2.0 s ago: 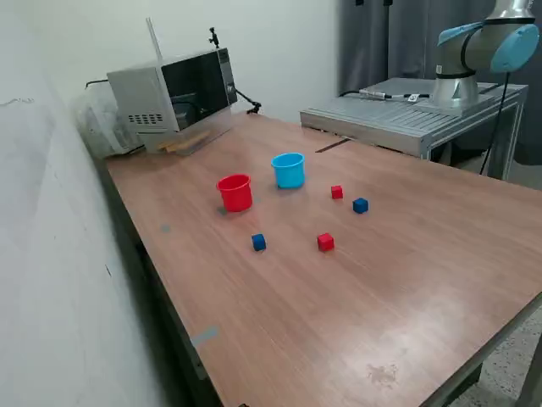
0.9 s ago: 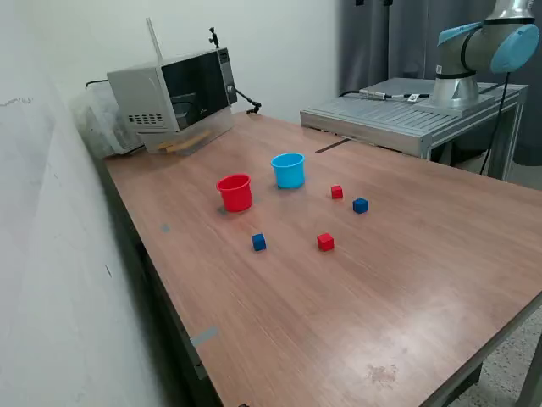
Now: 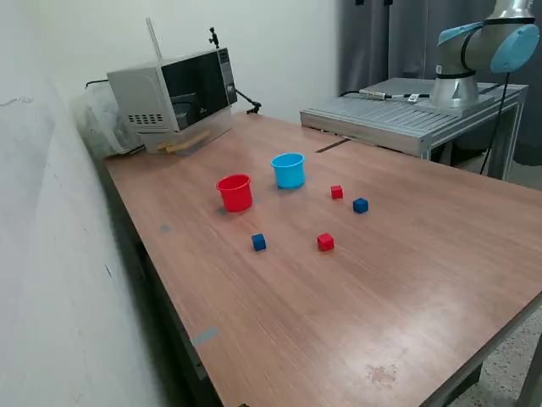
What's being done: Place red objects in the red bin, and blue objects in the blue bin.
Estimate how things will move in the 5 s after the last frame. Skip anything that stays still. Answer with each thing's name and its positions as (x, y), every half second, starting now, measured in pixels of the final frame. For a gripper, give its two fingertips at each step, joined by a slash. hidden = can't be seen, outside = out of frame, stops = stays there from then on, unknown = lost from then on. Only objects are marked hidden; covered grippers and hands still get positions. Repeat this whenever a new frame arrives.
gripper: (360, 5)/(386, 5) (361, 5)/(387, 5) (361, 5)/(387, 5) (362, 4)/(389, 4) (371, 8)/(405, 7) (377, 70)/(413, 72) (383, 131)/(421, 134) (374, 170)/(414, 174) (351, 190)/(383, 197) (346, 195)/(372, 204) (356, 202)/(366, 206)

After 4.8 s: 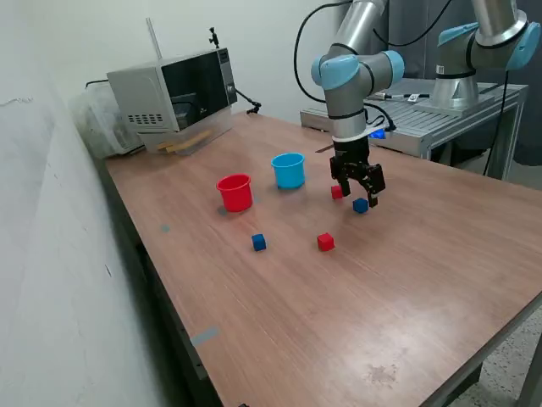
blue cube: (361, 205) (359, 205) (348, 194) (324, 169) (299, 144) hidden hidden hidden hidden hidden hidden
gripper: (348, 196)/(373, 205) (360, 206)/(360, 206) (352, 197)/(352, 197) (311, 156)/(311, 156) (288, 135)/(288, 135) (293, 141)/(293, 141) (281, 136)/(294, 146) (297, 141)/(312, 151) (346, 146)/(371, 152) (350, 150)/(385, 148) (338, 144)/(371, 135)

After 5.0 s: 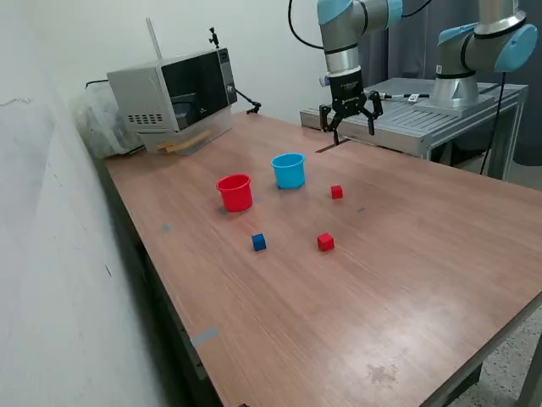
red cube: (337, 192) (337, 192) (337, 192) (337, 192) (337, 192) (337, 192) (337, 192) (337, 192) (311, 178) (286, 163) (254, 151)
gripper: (338, 144)/(371, 135) (355, 155)/(386, 142) (353, 176)/(384, 162) (341, 189)/(373, 175) (328, 188)/(360, 178) (323, 185)/(355, 177) (324, 188)/(357, 181) (332, 193)/(344, 191) (331, 193)/(331, 193) (301, 171)/(301, 171) (251, 147)/(251, 147)

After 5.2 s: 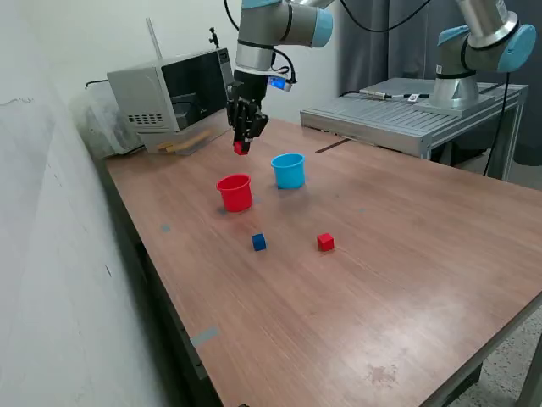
red cube: (240, 148) (230, 163) hidden hidden hidden hidden hidden hidden hidden hidden hidden
gripper: (241, 149)/(241, 149) (231, 164)/(231, 164) (229, 170)/(229, 170) (230, 168)/(238, 177) (231, 162)/(249, 175) (254, 149)/(283, 159) (301, 151)/(342, 158) (355, 153)/(402, 150) (387, 161)/(436, 151) (378, 162)/(427, 163) (365, 160)/(396, 173)

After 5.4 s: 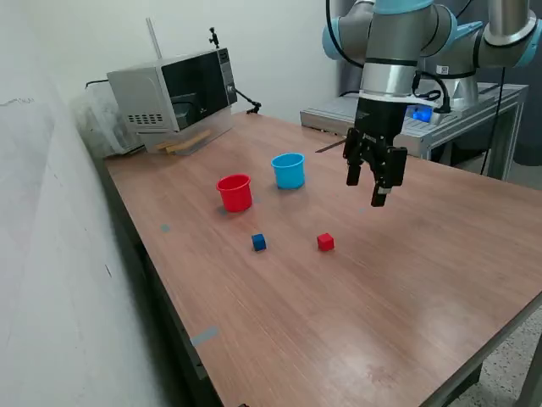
red cube: (325, 242) (325, 242) (325, 242) (325, 242) (325, 242) (326, 243) (322, 242) (294, 205) (250, 161) (246, 161) (241, 164)
gripper: (353, 185)/(377, 204) (327, 204)/(345, 227) (311, 210)/(328, 234) (313, 218)/(332, 242) (317, 224)/(340, 245) (330, 241)/(330, 241) (325, 239)/(325, 239) (296, 202)/(296, 202) (252, 160)/(252, 160) (246, 156)/(246, 156) (246, 169)/(246, 169)

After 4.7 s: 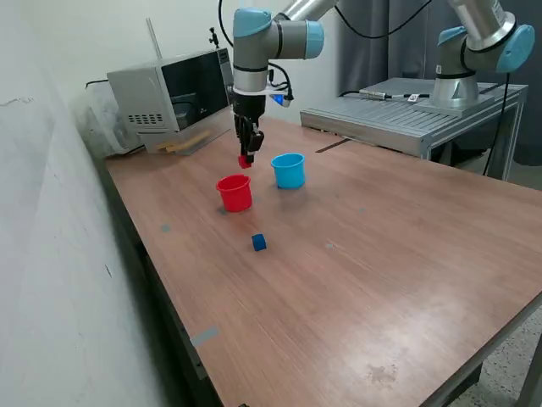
red cube: (245, 161) (239, 166) (234, 170) hidden hidden hidden hidden hidden hidden hidden hidden
gripper: (247, 160)/(247, 160) (243, 170)/(243, 170) (235, 169)/(235, 169) (229, 157)/(240, 173) (240, 162)/(254, 178) (265, 172)/(285, 189) (280, 187)/(303, 203) (270, 208)/(293, 226) (265, 217)/(284, 238) (267, 225)/(277, 247) (255, 224)/(259, 244)

